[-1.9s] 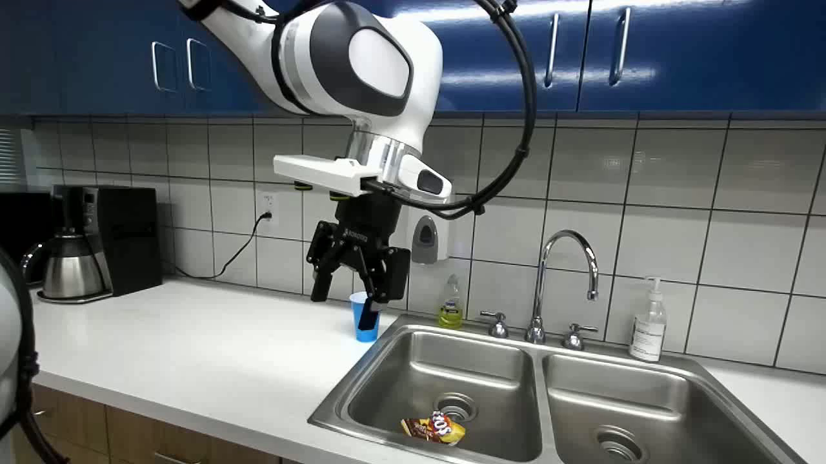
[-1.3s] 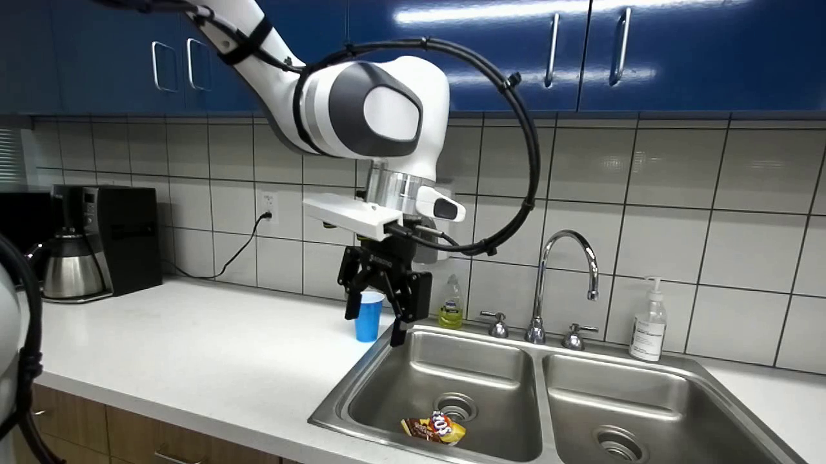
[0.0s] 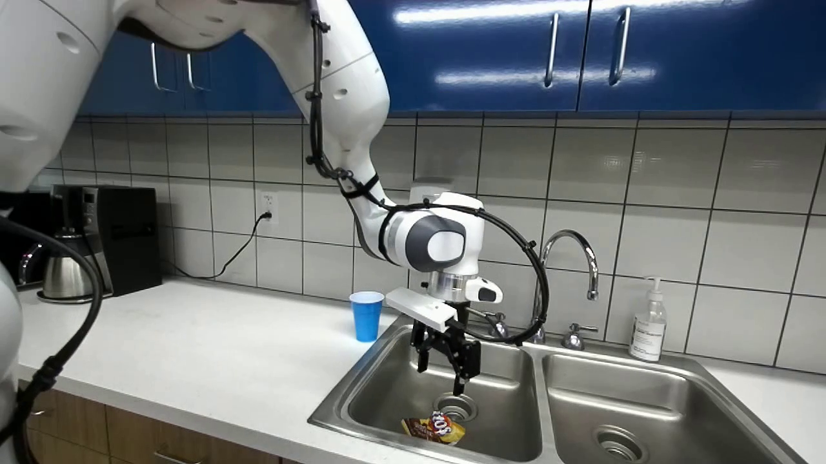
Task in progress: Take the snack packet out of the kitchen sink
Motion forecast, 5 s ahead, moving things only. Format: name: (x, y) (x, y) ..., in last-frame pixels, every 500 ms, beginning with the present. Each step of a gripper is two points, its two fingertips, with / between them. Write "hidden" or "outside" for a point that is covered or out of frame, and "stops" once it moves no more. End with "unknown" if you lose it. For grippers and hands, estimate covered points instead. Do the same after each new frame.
brown and yellow snack packet: (434, 429) (434, 429) (434, 429) (434, 429) (434, 429) (435, 429) (435, 429) (435, 411) (427, 383) (398, 365) (368, 357)
gripper: (459, 394)/(423, 374) (462, 415)/(428, 396) (457, 428)/(424, 410) (449, 430)/(417, 412) (442, 433)/(420, 421) (433, 428)/(430, 427) (432, 427)/(432, 427) (435, 412)/(435, 412) (431, 367)/(431, 366) (408, 342)/(408, 342) (360, 345)/(359, 345)

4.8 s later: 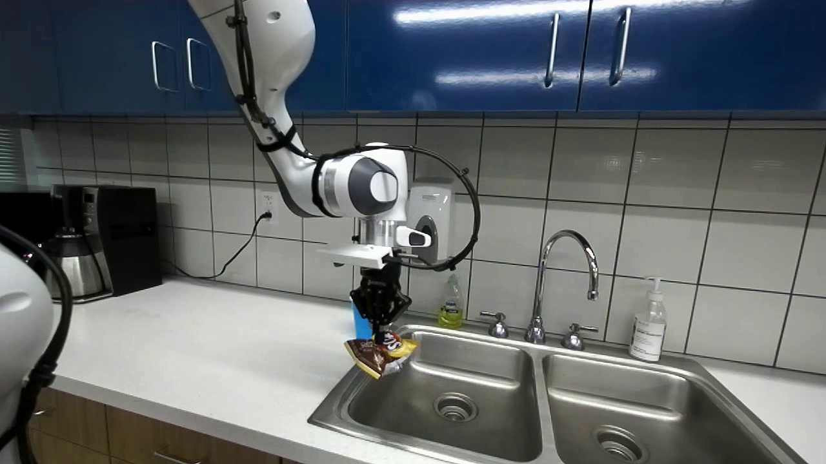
brown and yellow snack packet: (381, 354) (350, 360) (319, 366) (319, 366) (316, 368) (307, 368) (298, 365) (293, 364) (293, 369) stops
gripper: (381, 343)/(380, 343) (334, 350)/(334, 350) (319, 355)/(318, 355) (318, 356)/(318, 356) (318, 358)/(317, 358) (306, 359)/(305, 359) (296, 352)/(296, 352) (293, 355)/(293, 355) (293, 359)/(292, 359) (299, 361)/(287, 361) (311, 349)/(277, 350)

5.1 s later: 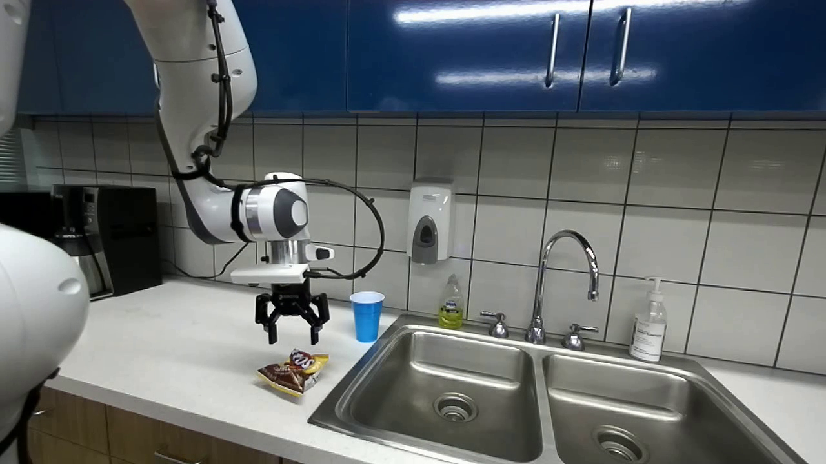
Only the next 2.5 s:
gripper: (314, 343)/(275, 343) (312, 329)/(273, 327) (304, 330)/(264, 324) (296, 332)/(255, 326) stops

